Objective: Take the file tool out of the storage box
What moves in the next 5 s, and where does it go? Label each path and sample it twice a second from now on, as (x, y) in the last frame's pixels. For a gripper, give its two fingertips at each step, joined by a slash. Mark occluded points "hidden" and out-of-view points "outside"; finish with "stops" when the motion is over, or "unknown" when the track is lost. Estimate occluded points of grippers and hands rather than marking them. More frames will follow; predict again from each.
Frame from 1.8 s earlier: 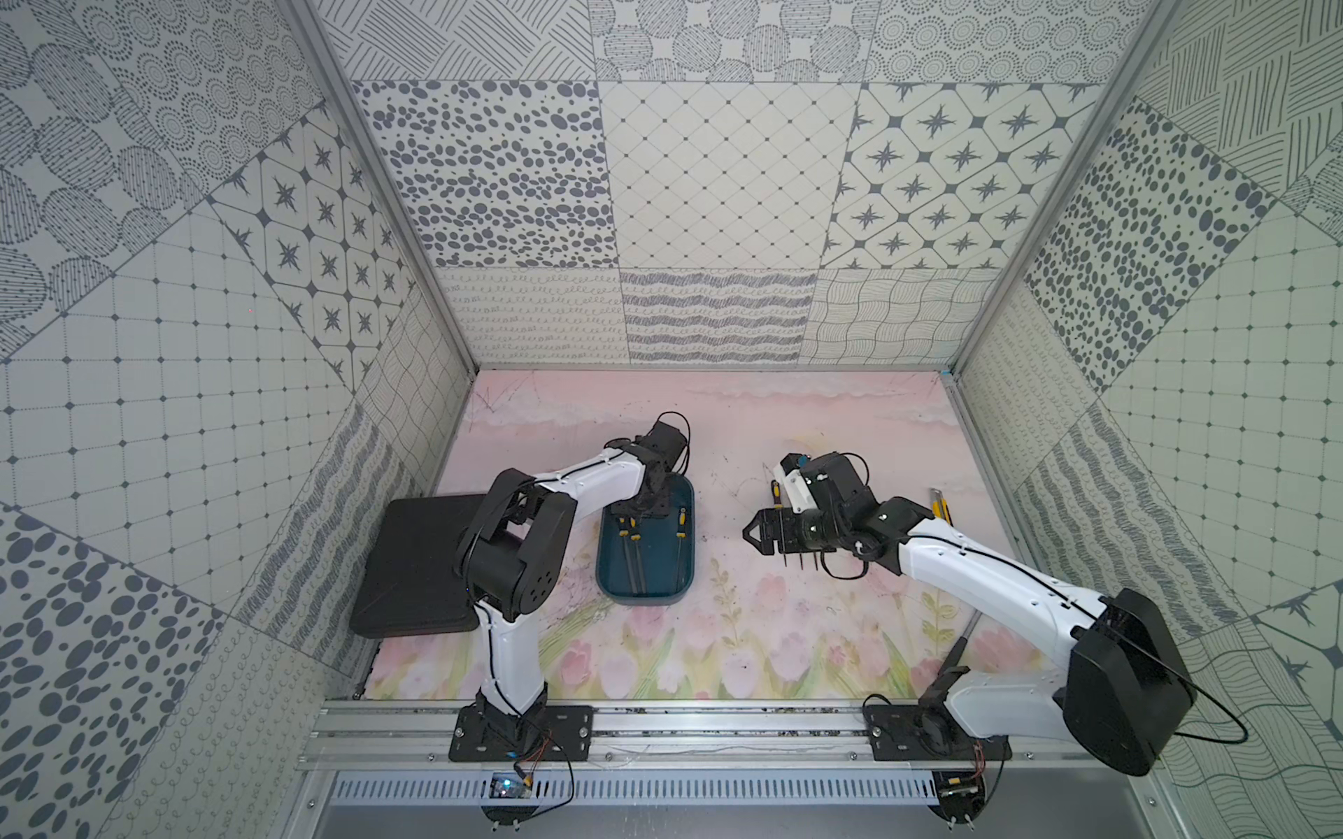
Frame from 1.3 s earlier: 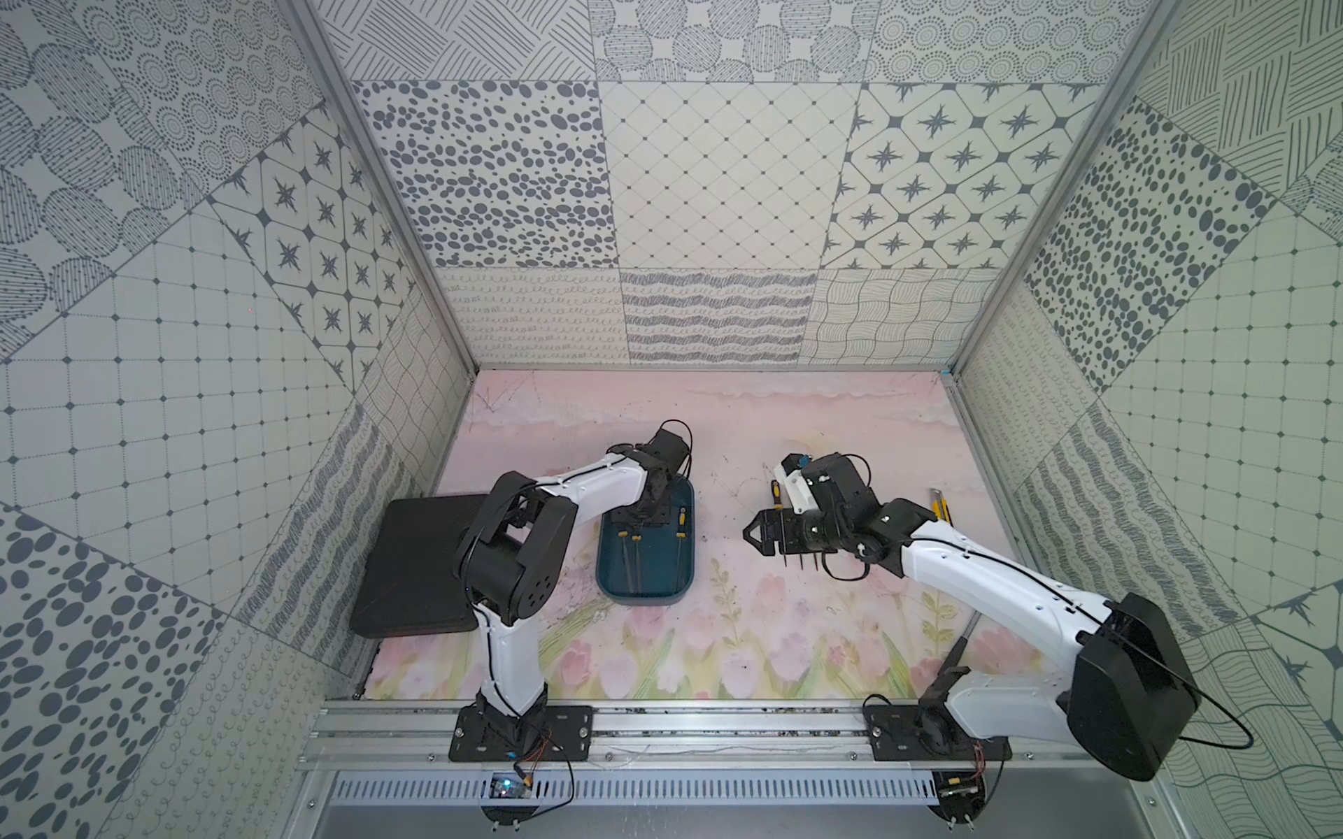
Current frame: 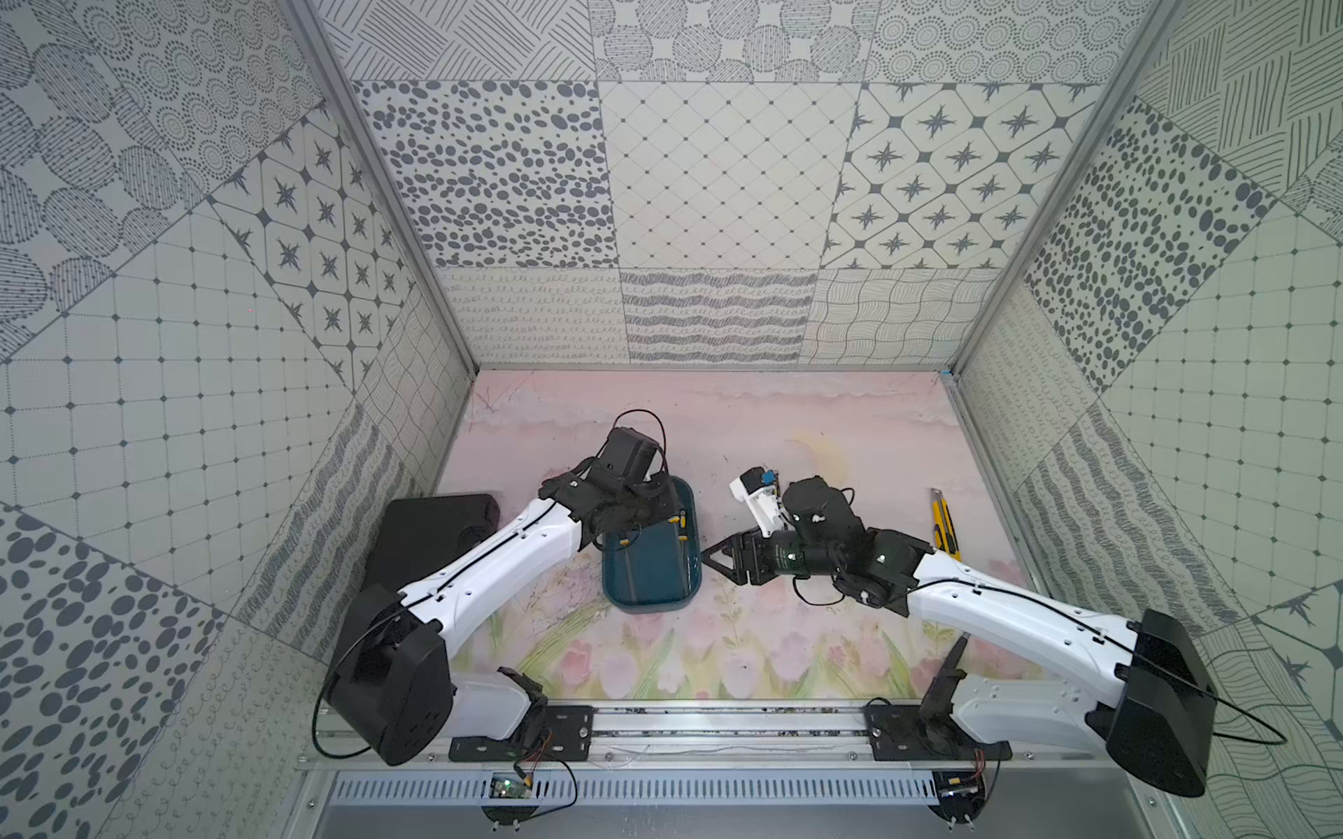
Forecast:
file with black-yellow handle: (676, 537) (684, 531) (684, 531) (684, 529) (694, 521) (707, 512) (745, 505) (764, 518) stops
robot's left gripper: (669, 504)/(676, 501) (674, 502)/(681, 497) (675, 502)/(681, 498) (676, 500)/(683, 496) (675, 497)/(682, 493) (665, 485)/(696, 467) (638, 488)/(686, 472) (621, 526)/(672, 513) stops
robot's right gripper: (702, 556)/(722, 549) (692, 559)/(705, 556) (689, 561)/(697, 558) (687, 563)/(691, 561) (695, 561)/(696, 561) (708, 548)/(709, 548) (751, 531)/(753, 531) (768, 536)/(770, 536) stops

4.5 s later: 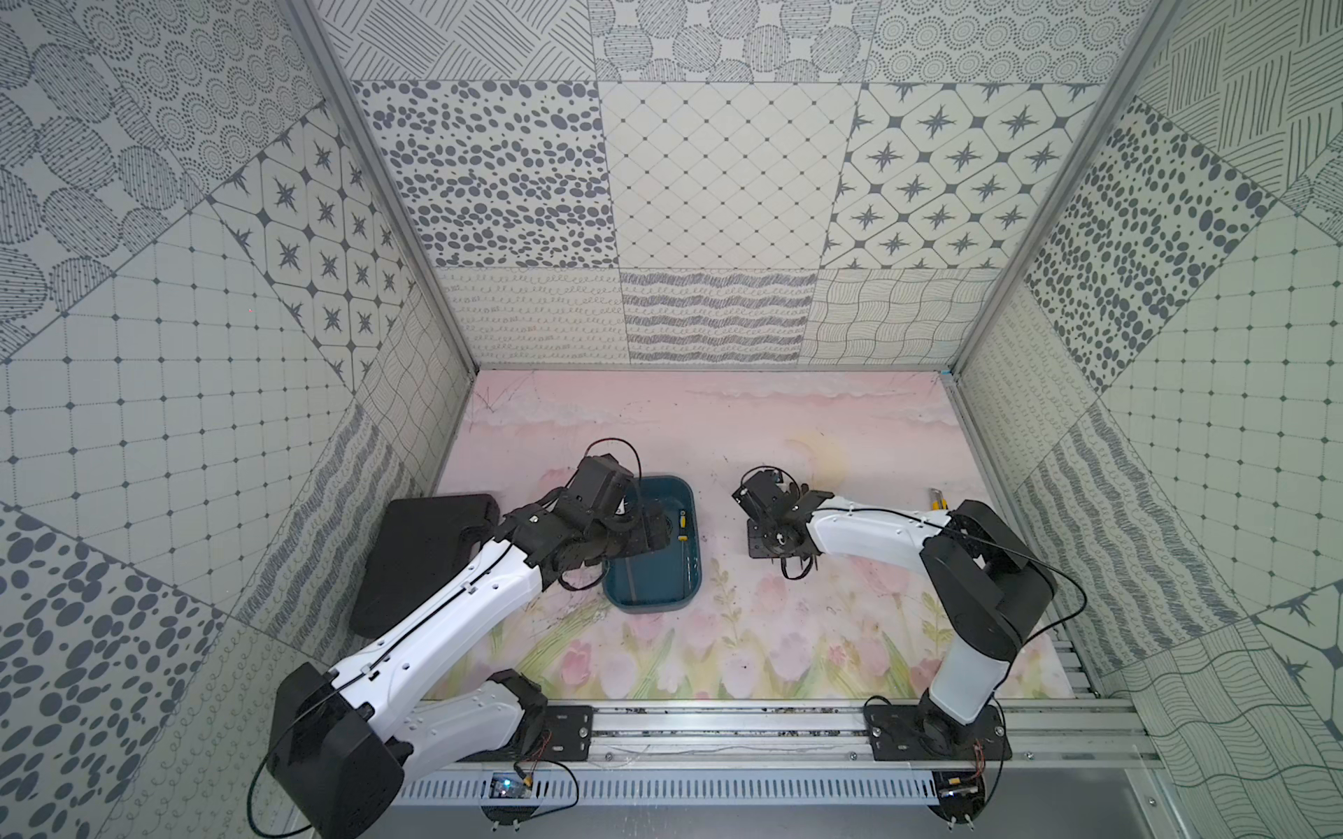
robot's left gripper: (620, 540)/(670, 526) (623, 532)/(674, 520) (650, 522)/(679, 519) (666, 524)/(691, 522) (672, 525)/(693, 523) (679, 518)/(693, 517) (685, 515)/(692, 514) (678, 519)/(686, 518) (669, 502)/(677, 501) (658, 491)/(665, 488) (657, 486)/(664, 482)
robot's right gripper: (769, 540)/(771, 540) (765, 540)/(774, 540) (732, 521)/(776, 517) (720, 528)/(767, 521) (705, 546)/(752, 538) (704, 547)/(752, 540) (704, 547)/(751, 540) (703, 545)/(751, 538) (704, 536)/(742, 531) (689, 548)/(705, 546) (678, 562)/(687, 560)

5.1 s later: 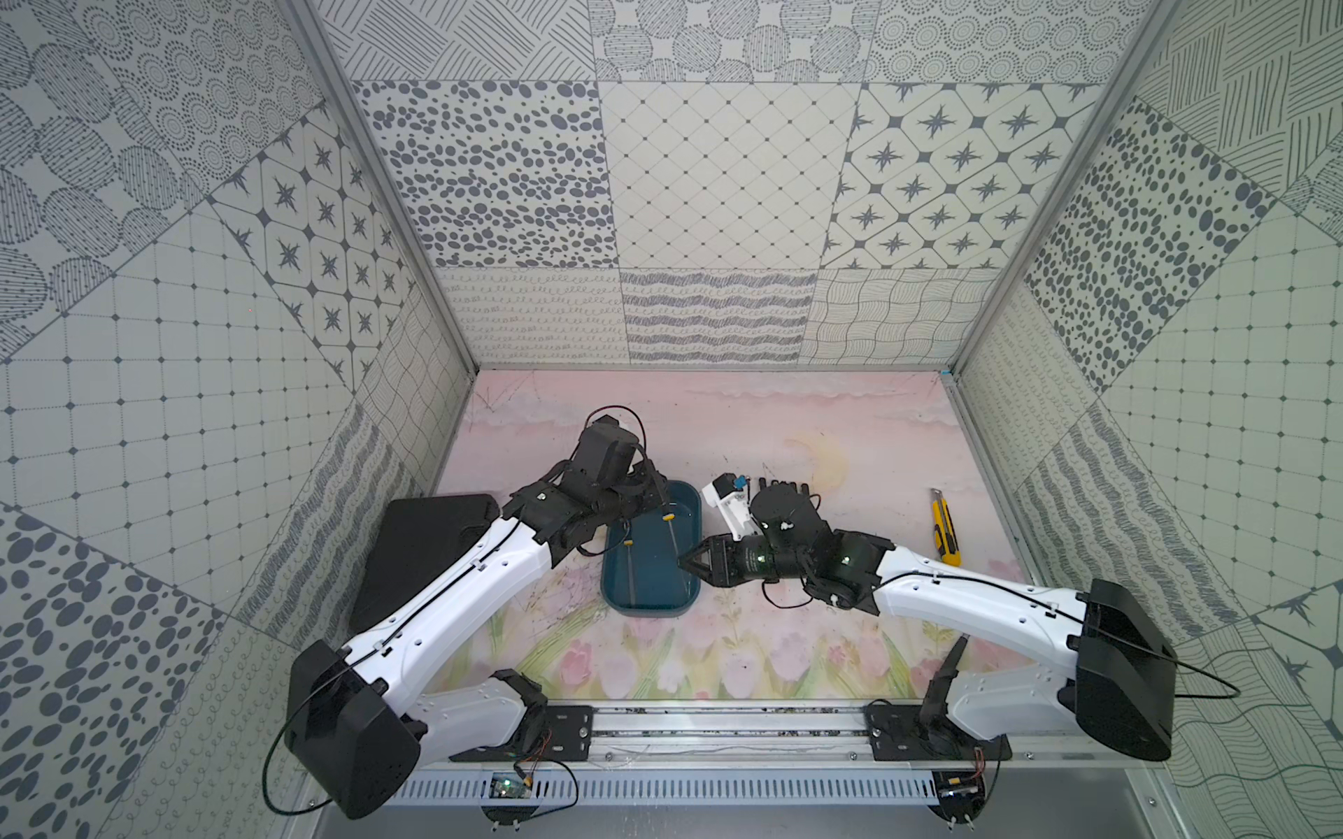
file with black-yellow handle: (671, 529) (671, 526) (676, 524) (708, 510) (734, 511) (750, 517) stops
robot's left gripper: (657, 485)/(665, 482) (657, 483)/(664, 480) (656, 483)/(663, 479) (628, 471)/(675, 452) (606, 503)/(658, 491) (604, 526)/(656, 515) (605, 531)/(657, 520) (605, 534)/(657, 523) (605, 537)/(657, 525) (621, 532)/(664, 523) (627, 527)/(658, 521)
robot's right gripper: (677, 564)/(686, 562) (675, 566)/(681, 565) (678, 565)/(680, 564) (712, 548)/(714, 547) (757, 529)/(759, 529) (753, 535)/(755, 535) (755, 538)/(757, 538) (754, 541)/(758, 541) (751, 537)/(764, 537) (730, 533)/(761, 530) (721, 539)/(759, 531)

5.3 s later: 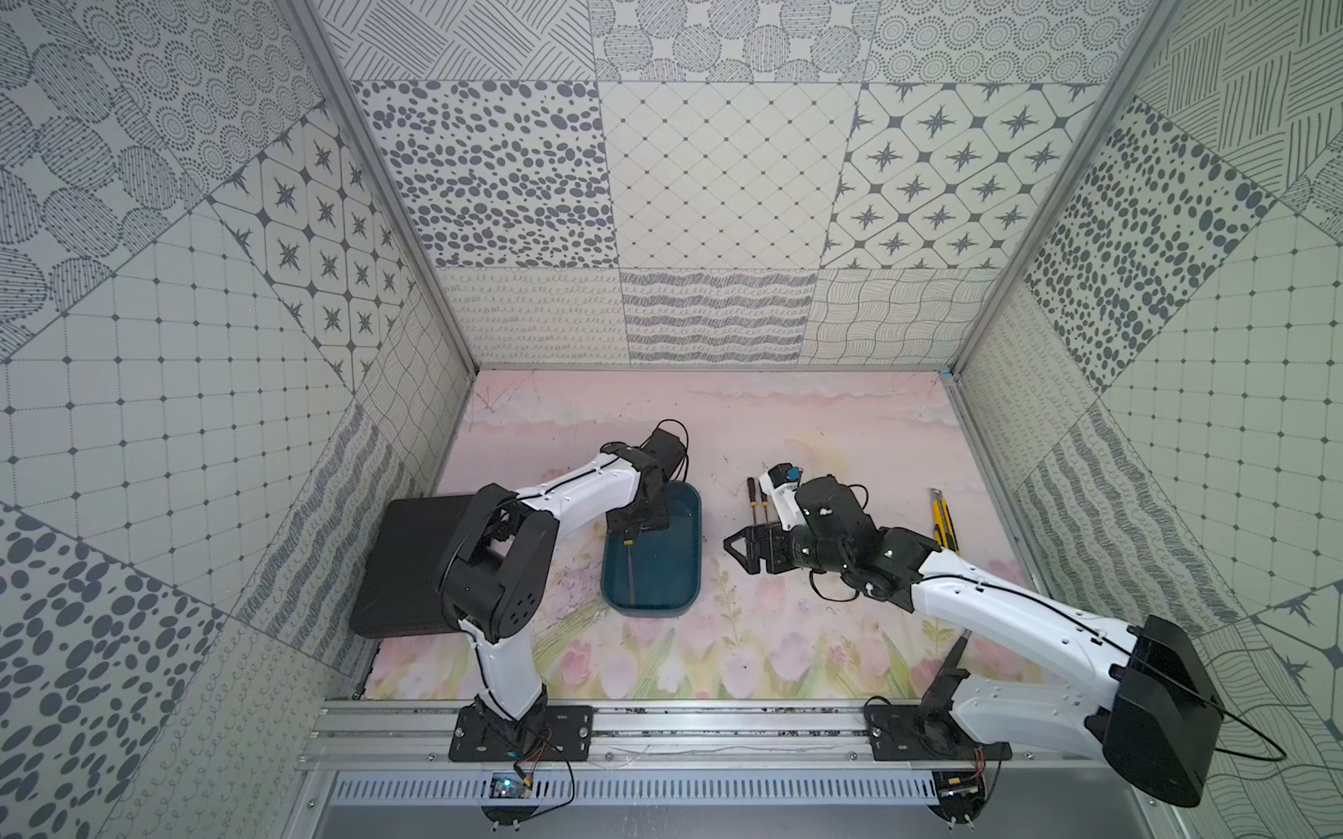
file with black-yellow handle: (630, 558) (627, 558) (651, 558) (669, 555) (683, 546) (686, 541) (688, 533) (724, 499) (732, 512) stops
robot's left gripper: (622, 528)/(652, 524) (621, 529)/(646, 527) (648, 524)/(656, 523) (666, 516)/(673, 514) (674, 507)/(680, 503) (670, 504)/(676, 500) (664, 500)/(681, 486) (641, 473)/(683, 452) (611, 515)/(659, 507) (595, 553)/(646, 546) (588, 562)/(640, 555)
robot's right gripper: (725, 544)/(762, 536) (727, 542)/(764, 535) (728, 542)/(764, 535) (713, 547)/(741, 540) (690, 568)/(705, 564) (693, 566)/(695, 565) (694, 556)/(695, 556) (723, 523)/(725, 523) (744, 530)/(745, 530) stops

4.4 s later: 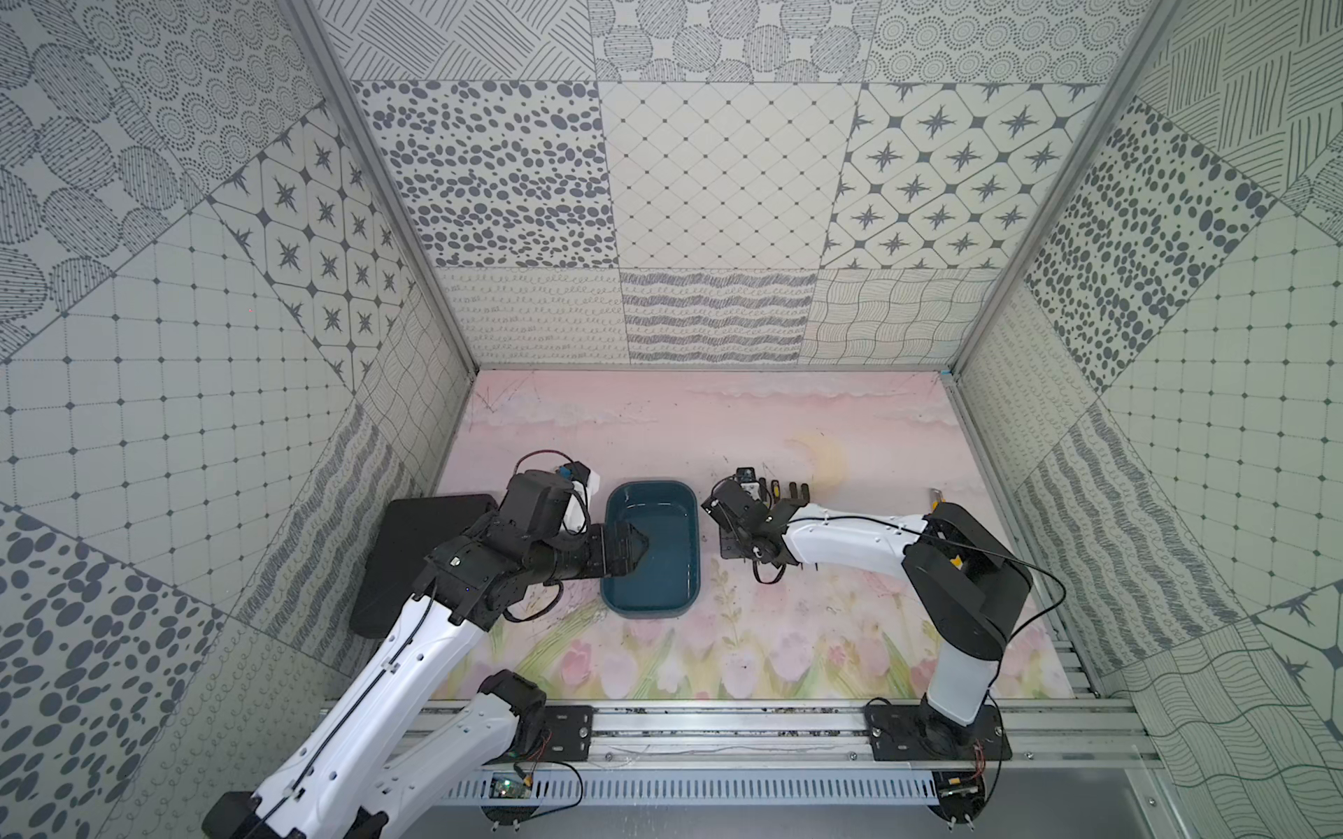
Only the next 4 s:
robot's left gripper: (597, 549)/(647, 542) (589, 562)/(641, 555) (586, 562)/(638, 554) (573, 557)/(626, 547) (558, 541)/(614, 528) (561, 515)/(616, 505) (556, 504)/(608, 501) (542, 516)/(590, 512) (557, 502)/(602, 501)
robot's right gripper: (741, 534)/(743, 534) (742, 535)/(744, 535) (737, 535)/(751, 534) (733, 496)/(783, 492) (858, 485)/(911, 493) (873, 483)/(922, 492) (861, 473)/(908, 476) stops

